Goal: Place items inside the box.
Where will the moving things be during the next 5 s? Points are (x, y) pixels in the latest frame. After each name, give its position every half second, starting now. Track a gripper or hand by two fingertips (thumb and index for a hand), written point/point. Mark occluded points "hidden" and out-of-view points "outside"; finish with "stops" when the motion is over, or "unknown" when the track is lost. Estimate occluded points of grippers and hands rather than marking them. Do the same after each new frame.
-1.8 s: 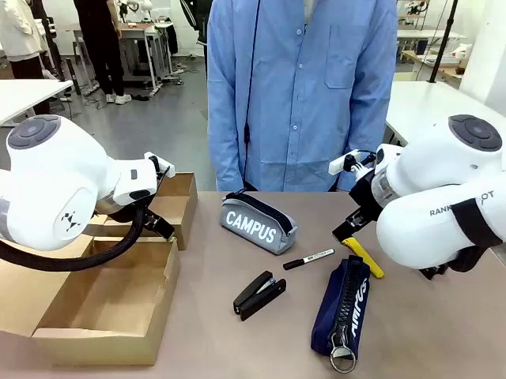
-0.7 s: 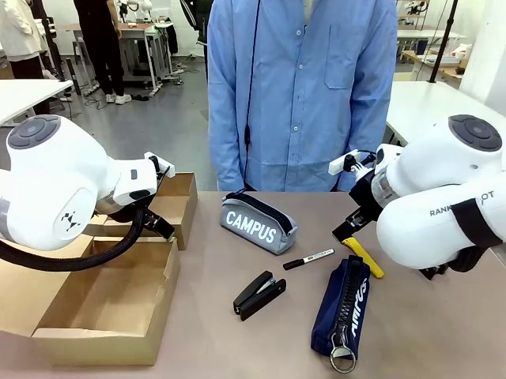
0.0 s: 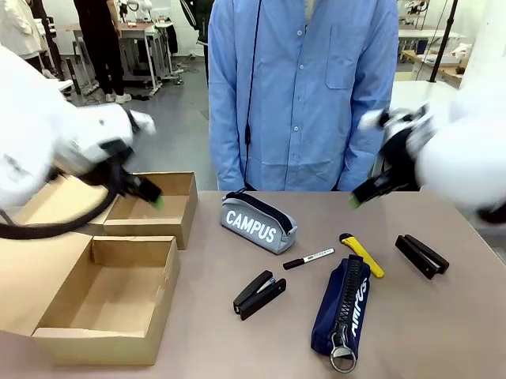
black stapler: (422, 256) (422, 256) (422, 256) (422, 256) (422, 256) (422, 256) (378, 241) (296, 230) (214, 219) (149, 210) (149, 210)
human hand on the left: outside outside outside outside outside outside outside outside outside (192, 187)/(174, 193) (238, 191)/(230, 198)
human hand on the right: outside outside outside (331, 194)/(338, 201) (369, 220)/(384, 229) (410, 255)/(434, 266) (399, 246)/(419, 256) (377, 229)/(392, 237) (354, 211)/(364, 219) (333, 197)/(339, 204) (324, 197)/(330, 204)
robot's left gripper: (161, 200)/(129, 188) (28, 151)/(13, 166) outside outside stops
robot's right gripper: (386, 191)/(356, 201) outside outside outside outside outside outside outside outside outside outside

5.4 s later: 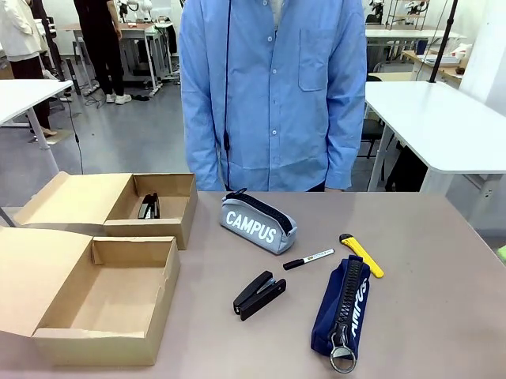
navy blue pencil case: (342, 310) (342, 310) (342, 310) (344, 252) (314, 174) (243, 166) (164, 175) (170, 196) (173, 204) stops
human hand on the left: outside outside outside (240, 189)/(232, 193) (271, 132)/(255, 153) (227, 134)/(210, 146) (163, 156)/(148, 151) (176, 187)/(157, 184) (194, 176)/(179, 178) (206, 152)/(198, 159) outside
human hand on the right: (326, 198)/(332, 205) (330, 232)/(341, 243) (334, 266)/(351, 281) (355, 223)/(370, 233) (331, 153)/(337, 164) (321, 153)/(326, 163) (319, 170)/(323, 178) (332, 188)/(338, 196) outside outside outside
robot's right gripper: outside/(499, 259) (432, 340)/(376, 299) (417, 346)/(361, 304) outside outside outside outside outside (363, 283)/(328, 232) outside/(197, 356) outside/(213, 338)

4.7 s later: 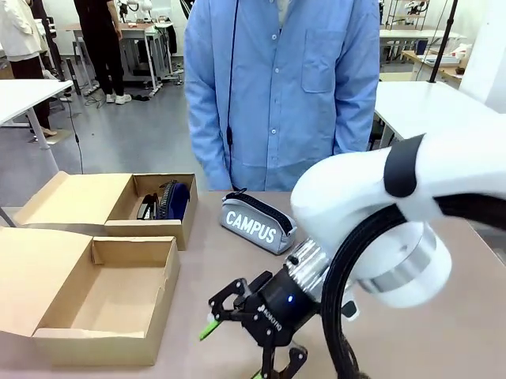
black stapler: (259, 295) (259, 295) (259, 295) (259, 295) (259, 295) (259, 295) (259, 295) (259, 295) (257, 296) (257, 301) (312, 326)
yellow utility knife: hidden hidden hidden hidden hidden hidden hidden (348, 194) (309, 166) (237, 150) (161, 183)
human hand on the left: outside outside outside outside outside outside outside (243, 187)/(236, 194) (275, 159)/(273, 169) (240, 148)/(234, 158) (167, 179)/(159, 185)
human hand on the right: outside outside outside outside outside outside outside (351, 210)/(365, 218) (309, 160)/(318, 170) (306, 151)/(312, 164) (328, 177)/(333, 187)
robot's right gripper: outside/(203, 341) (270, 371)/(226, 332) (279, 318)/(239, 284) (284, 322)/(246, 287) (286, 318)/(251, 287) (276, 309)/(244, 280) (272, 309)/(242, 280) (261, 307)/(248, 294) (257, 310)/(244, 297) (256, 313)/(242, 300) (298, 331)/(275, 323)

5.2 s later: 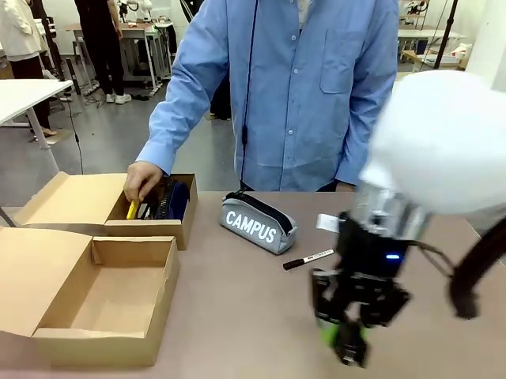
black stapler: (348, 340) (400, 352) (387, 345) (273, 303) (258, 303) (172, 298) (106, 316) (97, 298) (109, 287) (121, 276) (114, 284)
human hand on the left: (142, 199)/(134, 203) (151, 197)/(135, 208) (227, 147)/(223, 159) outside outside outside outside outside outside outside (266, 155)/(268, 167)
human hand on the right: (336, 193)/(342, 200) (338, 196)/(345, 203) (334, 197)/(341, 205) outside outside outside outside outside outside (319, 252)/(324, 261) outside
robot's right gripper: (349, 346)/(324, 341) (416, 364)/(407, 375) (400, 354)/(392, 368) (284, 304)/(286, 326) (262, 301)/(264, 322) (180, 309)/(165, 324) (133, 325)/(113, 341) (110, 308)/(84, 317) (121, 293)/(95, 293) (132, 280)/(108, 279) (136, 286)/(101, 283)

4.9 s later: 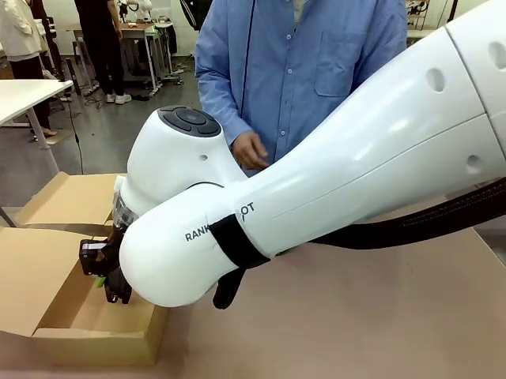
black stapler: (116, 281) (107, 297) (99, 313) (92, 325) stops
human hand on the left: (266, 155)/(268, 167) outside outside outside outside outside outside outside outside outside (186, 172)/(176, 174)
human hand on the right: outside outside outside (340, 197)/(346, 204) outside outside outside outside (332, 197)/(338, 204) (294, 178)/(298, 185) (231, 144)/(231, 153)
robot's right gripper: (138, 284)/(95, 281) (147, 284)/(95, 280) (142, 287)/(87, 281) (118, 247)/(55, 231) (218, 231)/(189, 202) (218, 231)/(189, 202) (218, 231)/(189, 202) (279, 233)/(261, 201) (301, 239)/(288, 202) outside outside

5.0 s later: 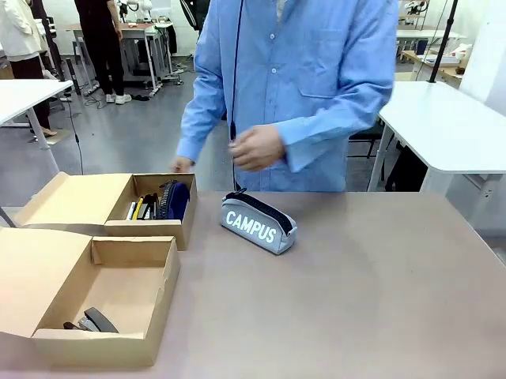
cardboard box with hinged lid: (115, 207) (115, 207) (153, 201) (153, 203) (153, 206) stops
human hand on the left: (186, 172)/(176, 174) (108, 159)/(110, 173) (155, 119)/(145, 148) (183, 155)/(170, 156) (190, 167)/(177, 165) (192, 174)/(179, 174) (193, 175)/(180, 174) (194, 175)/(177, 173) (202, 176)/(185, 173) (221, 175)/(214, 178) outside
human hand on the right: (231, 144)/(231, 153) (165, 201)/(162, 214) (170, 201)/(172, 217) (173, 197)/(180, 211) (174, 201)/(179, 215) (175, 207)/(176, 222) (174, 208)/(174, 223) (174, 208)/(173, 222) (191, 192)/(191, 204) (232, 152)/(233, 162) (312, 184)/(317, 192)
robot's right gripper: outside outside outside (396, 265)/(392, 256) (348, 216)/(327, 219) (354, 220)/(335, 222) (357, 220)/(338, 222) (357, 220)/(338, 221) (357, 220)/(338, 221) (357, 220)/(338, 221) (374, 264)/(356, 265)

